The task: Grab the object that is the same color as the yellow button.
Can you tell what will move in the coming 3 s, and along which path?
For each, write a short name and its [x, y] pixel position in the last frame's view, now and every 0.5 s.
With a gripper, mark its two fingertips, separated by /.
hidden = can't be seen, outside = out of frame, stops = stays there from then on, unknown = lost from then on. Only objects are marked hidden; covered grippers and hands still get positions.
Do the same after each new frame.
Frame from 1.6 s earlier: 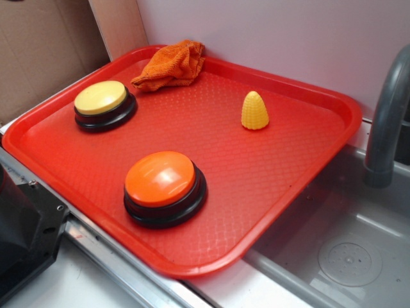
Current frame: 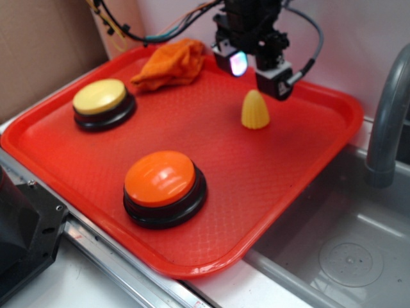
robot's right gripper: [248, 81]/[284, 98] [256, 119]/[287, 139] [258, 124]/[282, 140] [223, 50]/[248, 66] outside outside outside

